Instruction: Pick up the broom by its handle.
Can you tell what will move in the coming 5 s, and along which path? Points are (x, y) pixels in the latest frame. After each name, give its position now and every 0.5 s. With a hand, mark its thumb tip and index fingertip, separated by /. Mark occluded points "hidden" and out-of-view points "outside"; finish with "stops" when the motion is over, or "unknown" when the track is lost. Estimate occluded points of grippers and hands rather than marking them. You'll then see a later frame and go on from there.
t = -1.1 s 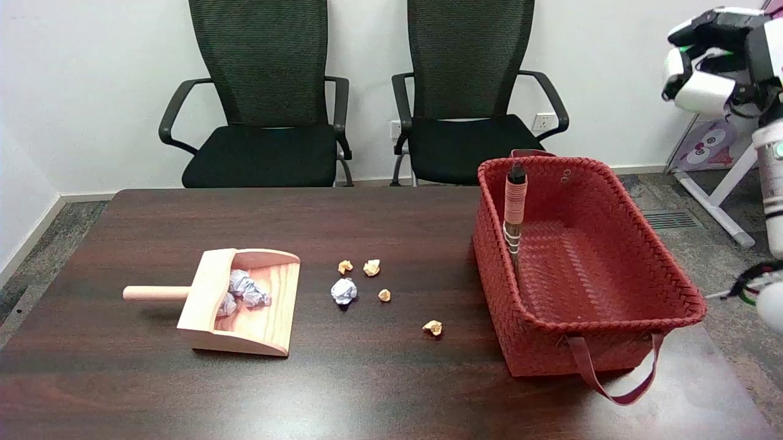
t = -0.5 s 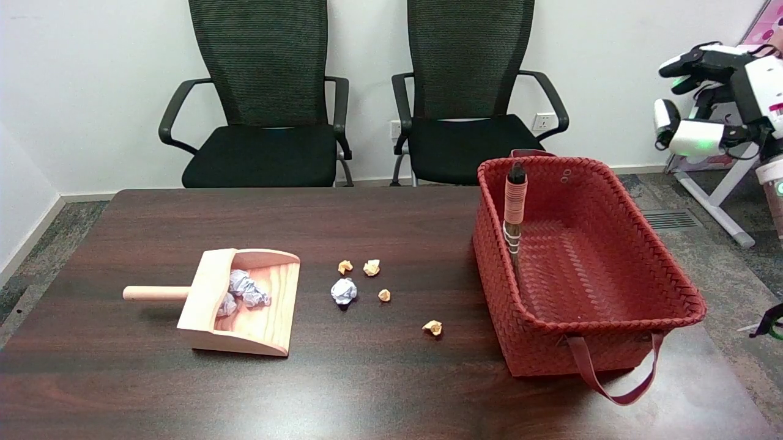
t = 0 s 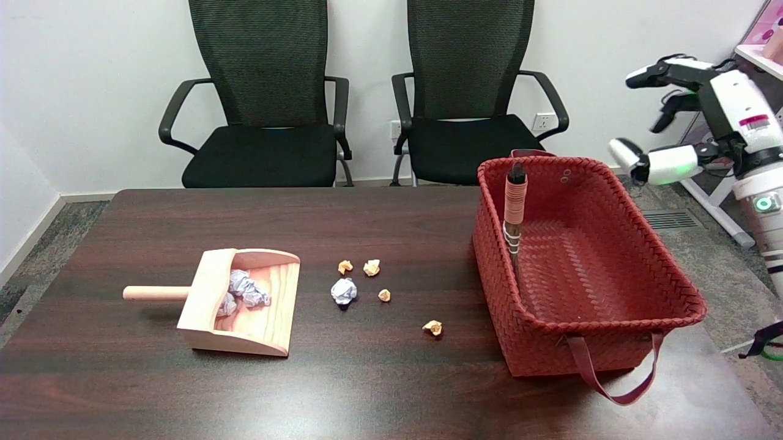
small broom with pink handle: (514, 236) (514, 236) (514, 236) (514, 236) (514, 236) (513, 236) (513, 237) (512, 237) (509, 230) (507, 220) (518, 188)
white and black robot hand: (613, 143)/(628, 82) (555, 192)/(558, 109) (525, 215)/(515, 131) (519, 213)/(500, 139) (511, 209)/(490, 145) (499, 205)/(478, 151) (487, 200)/(467, 159) (477, 190)/(479, 173) (476, 171)/(485, 166) (473, 150)/(483, 155) (480, 113)/(490, 121)

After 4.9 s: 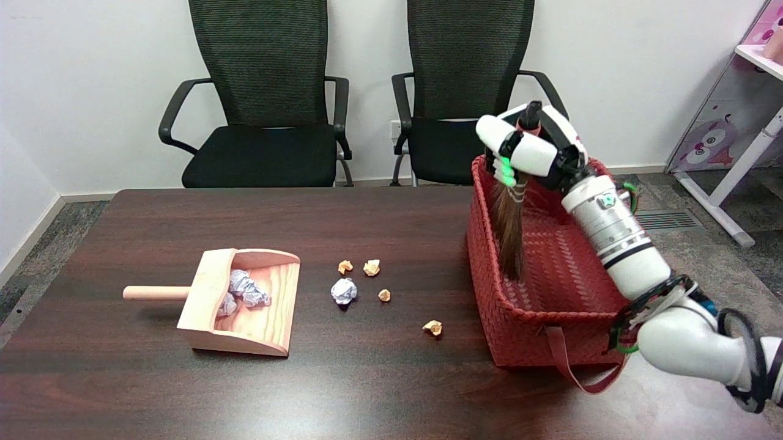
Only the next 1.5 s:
small broom with pink handle: (515, 196) (524, 155) (508, 114) (458, 105)
white and black robot hand: (480, 122)/(489, 130) (482, 70)/(493, 81) (468, 8)/(479, 21) (416, 0)/(429, 9)

